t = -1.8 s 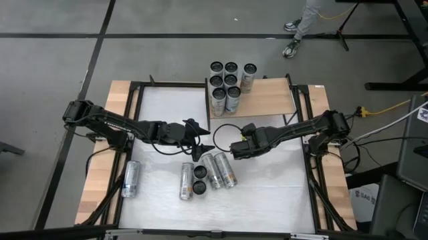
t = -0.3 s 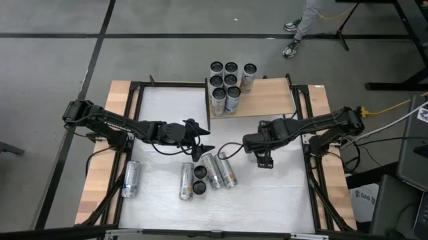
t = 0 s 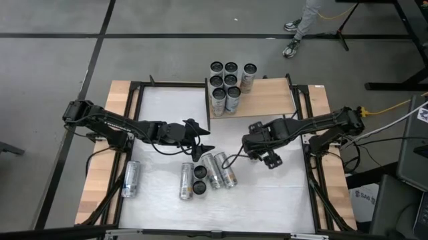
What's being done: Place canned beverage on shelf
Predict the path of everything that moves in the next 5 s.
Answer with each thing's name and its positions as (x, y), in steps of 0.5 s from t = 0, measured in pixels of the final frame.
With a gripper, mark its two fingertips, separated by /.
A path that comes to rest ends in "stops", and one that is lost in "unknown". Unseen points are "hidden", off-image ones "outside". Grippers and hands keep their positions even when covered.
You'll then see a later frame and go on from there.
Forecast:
robot's right gripper: (263, 157)/(255, 140) (265, 156)/(252, 142) (266, 156)/(253, 142) (263, 154)/(252, 142) (260, 154)/(256, 143) (260, 155)/(267, 146) (259, 155)/(269, 147) (259, 154)/(269, 147) (257, 156)/(270, 146) (254, 154)/(264, 141) (264, 151)/(263, 133)

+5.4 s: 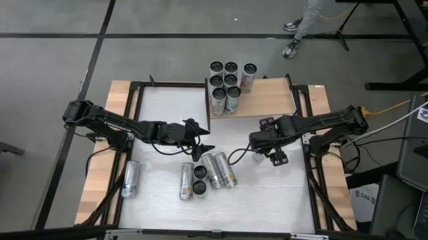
silver beverage can with black lid: (259, 151) (259, 151) (259, 151) (259, 151) (259, 151) (259, 150) (258, 133) (257, 105) (255, 95) stops
robot's right gripper: (270, 153)/(265, 136) (269, 157)/(263, 140) (268, 158)/(261, 142) (267, 158)/(260, 143) (266, 155)/(260, 144) (264, 155)/(260, 143) (262, 136)/(262, 124) (264, 101)/(266, 90) (259, 96)/(261, 85) stops

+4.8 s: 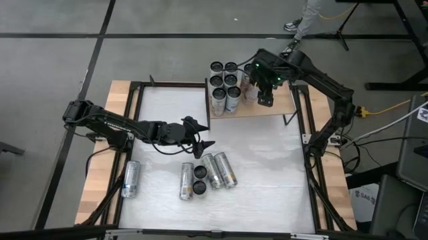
silver beverage can with black lid: (253, 94) (256, 99) (256, 102) (255, 104) (255, 104) (256, 105) (256, 105) (256, 105) (256, 105) (255, 103) (253, 99)
robot's right gripper: (259, 96)/(261, 83) (259, 97)/(261, 84) (263, 99)/(266, 86) (253, 112)/(258, 100) (254, 109)/(260, 97) (270, 111)/(276, 99) (270, 114)/(277, 104) (267, 114)/(274, 103) (267, 112)/(274, 102) (262, 110)/(270, 100) (259, 108)/(266, 97)

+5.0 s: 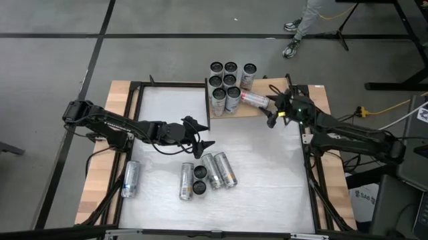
silver beverage can with black lid: (253, 99) (253, 99) (253, 99) (253, 99) (253, 99) (256, 99) (263, 90) (266, 93) (267, 95) (267, 94) (263, 92)
robot's right gripper: (259, 108)/(266, 97) (259, 108)/(265, 98) (257, 107)/(263, 97) (256, 108)/(262, 98) (258, 106)/(263, 97) (261, 105)/(267, 96) (269, 96)/(275, 87) (271, 99)/(278, 90) (270, 99)/(276, 91) (270, 95)/(276, 87) (266, 95)/(273, 86)

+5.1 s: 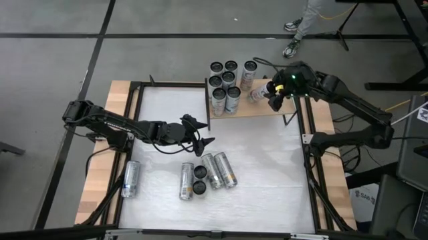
silver beverage can with black lid: (261, 92) (256, 91) (251, 93) (255, 93) (258, 94) stops
robot's right gripper: (265, 94)/(271, 85) (259, 92)/(265, 83) (254, 93)/(259, 84) (258, 94)/(263, 84) (262, 95)/(267, 85) (262, 95)/(267, 85) (262, 95)/(267, 85) (261, 95)/(267, 84) (260, 95)/(267, 83) (273, 98)/(280, 86) (274, 110)/(283, 103)

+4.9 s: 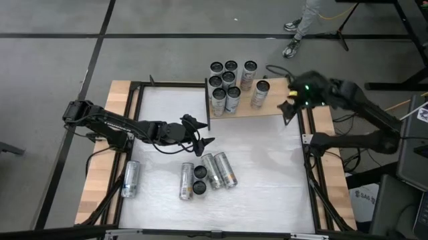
silver beverage can with black lid: (260, 95) (259, 94) (258, 94) (257, 94) (252, 93) (251, 93) stops
robot's right gripper: (277, 106)/(287, 98) (262, 112)/(271, 104) (257, 107)/(267, 99) (250, 104)/(261, 96) (244, 102)/(254, 94) (244, 100)/(255, 91) (250, 103)/(259, 93) (250, 115)/(258, 106) (243, 117)/(251, 108) (244, 112)/(253, 103) (243, 105)/(253, 97)

